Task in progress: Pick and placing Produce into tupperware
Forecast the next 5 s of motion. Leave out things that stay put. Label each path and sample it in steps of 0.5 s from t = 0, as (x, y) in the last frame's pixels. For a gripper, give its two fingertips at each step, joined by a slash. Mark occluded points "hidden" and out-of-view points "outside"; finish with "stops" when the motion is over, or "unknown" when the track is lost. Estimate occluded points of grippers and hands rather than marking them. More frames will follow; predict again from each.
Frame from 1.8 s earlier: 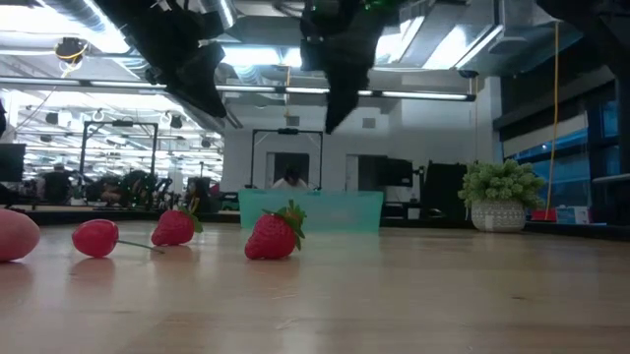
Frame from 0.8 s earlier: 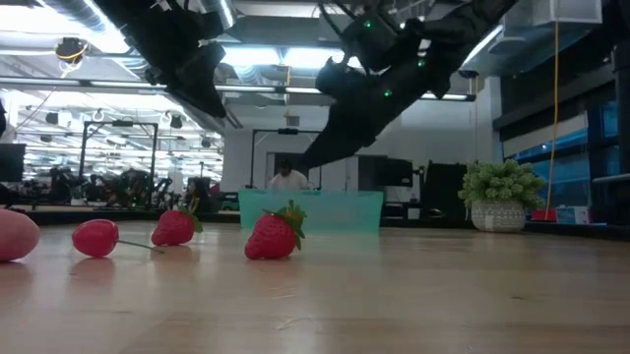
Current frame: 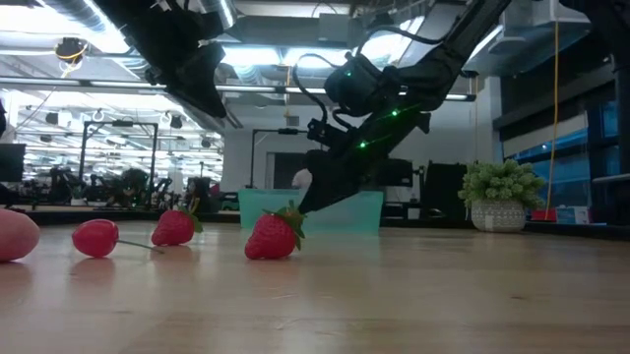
robot's right gripper: (301, 211)/(312, 209) (298, 211)/(310, 210) (296, 210)/(308, 210) (294, 213)/(303, 210) (296, 213)/(303, 209) (298, 213)/(303, 211) (301, 212)/(301, 212) (303, 159)/(303, 159) (302, 187)/(308, 188) (305, 221)/(315, 218) (303, 222)/(310, 220)

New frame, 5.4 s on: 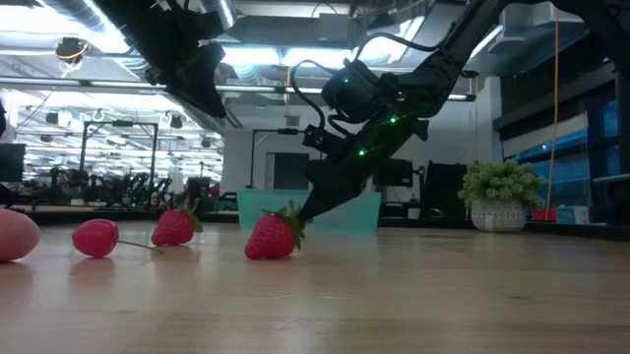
red strawberry: (289, 224) (293, 208) (295, 180) (302, 139) (299, 174) hidden hidden hidden hidden hidden hidden
robot's right gripper: (302, 221)/(306, 219) (306, 222)/(307, 222) (305, 182)/(305, 182) (316, 128)/(316, 128) (308, 176)/(308, 176) (299, 199)/(299, 199) (303, 197)/(303, 197) (302, 197)/(303, 197) (298, 191)/(299, 192) (320, 139)/(323, 143) (369, 105)/(371, 111)

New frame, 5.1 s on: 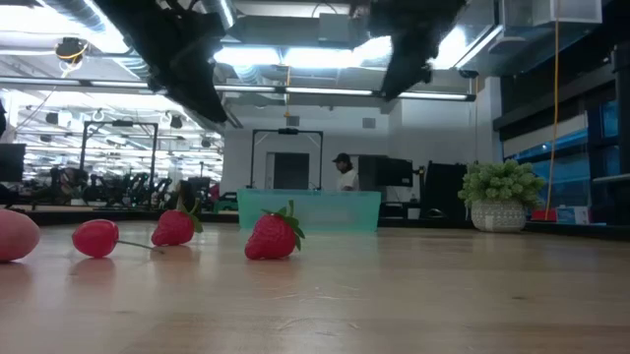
red strawberry: (176, 226) (176, 226) (176, 226) (176, 226) (176, 226) (176, 226) (176, 226) (176, 226) (176, 226) (177, 226) (219, 188)
robot's left gripper: (220, 121)/(224, 121) (230, 65)/(231, 57) (181, 17)/(173, 3) (175, 21)/outside (168, 31)/outside (128, 62)/(85, 14) (158, 114)/(147, 87) (198, 188)/(208, 181) (193, 217)/(203, 217) (195, 217)/(199, 216) (231, 189)/(231, 189)
robot's right gripper: (382, 95)/(384, 102) (433, 33)/(430, 52) (438, 52)/(429, 75) (438, 80)/(422, 113) (431, 63)/(415, 105) (373, 71)/(359, 109) (315, 155)/(313, 164) (316, 163)/(313, 174) (316, 163)/(315, 175) (318, 165)/(316, 176) (312, 103)/(307, 119)

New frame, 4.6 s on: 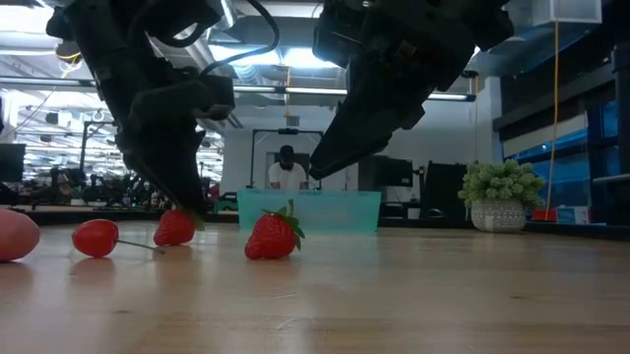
red strawberry: (177, 226) (229, 179) (308, 88) (314, 126) (318, 154) hidden hidden hidden hidden hidden hidden
robot's left gripper: (197, 216)/(199, 216) (252, 168)/(252, 168) (319, 80)/(320, 80) (314, 116)/(314, 115) (325, 173)/(325, 173) (320, 194)/(320, 194) (325, 194)/(326, 193) (325, 190)/(329, 189) (321, 140)/(326, 134) (287, 85)/(292, 79) (256, 49)/(258, 35)
robot's right gripper: (318, 165)/(316, 176) (321, 82)/(317, 96) outside/(392, 6) (422, 5)/(422, 13) (424, 17)/(424, 25) (424, 17)/(424, 25) (424, 16)/(424, 25) (425, 17)/(425, 26) (425, 17)/(425, 26) (426, 19)/(426, 28) (421, 28)/(422, 37)

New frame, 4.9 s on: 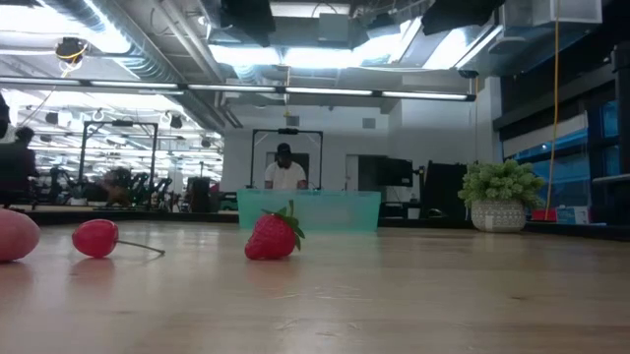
red strawberry: (274, 235) (274, 235) (274, 235) (274, 235) (274, 235) (274, 233) (301, 128) (290, 89) (278, 108) (277, 167) hidden
robot's left gripper: (267, 46)/(271, 32) (231, 60)/(230, 43) (285, 98)/(291, 80) (288, 207)/(291, 200) (289, 216)/(291, 212) (290, 214)/(290, 214) (323, 111)/(324, 110) (294, 66)/(294, 66) (284, 98)/(284, 98) (287, 157)/(287, 157) (292, 188)/(292, 188)
robot's right gripper: (422, 25)/(424, 34) (415, 45)/(416, 51) (430, 51)/(429, 57) (434, 56)/(434, 62) (435, 58)/(435, 63) (437, 59)/(436, 64) (438, 60)/(437, 65) (437, 60)/(436, 64) (428, 62)/(434, 62) (427, 80)/(438, 78) (430, 87)/(441, 85)

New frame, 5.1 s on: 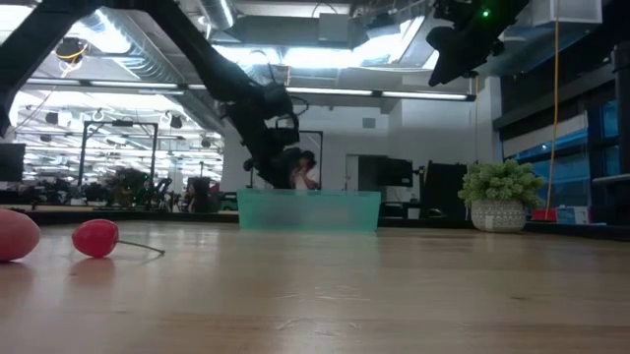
robot's left gripper: (290, 195)/(290, 195) (283, 201)/(283, 201) (285, 201)/(286, 201) (284, 199)/(288, 199) (278, 140)/(284, 137) (241, 91)/(246, 79) (179, 78)/(176, 62) (136, 121)/(131, 101) (58, 142)/(42, 114) (7, 199)/outside (4, 251)/outside
robot's right gripper: (430, 87)/(441, 85) (430, 87)/(440, 85) (431, 88)/(442, 86) (432, 89)/(443, 87) (432, 89)/(442, 87) (428, 91)/(437, 91) (450, 92)/(456, 99) (464, 63)/(465, 77) stops

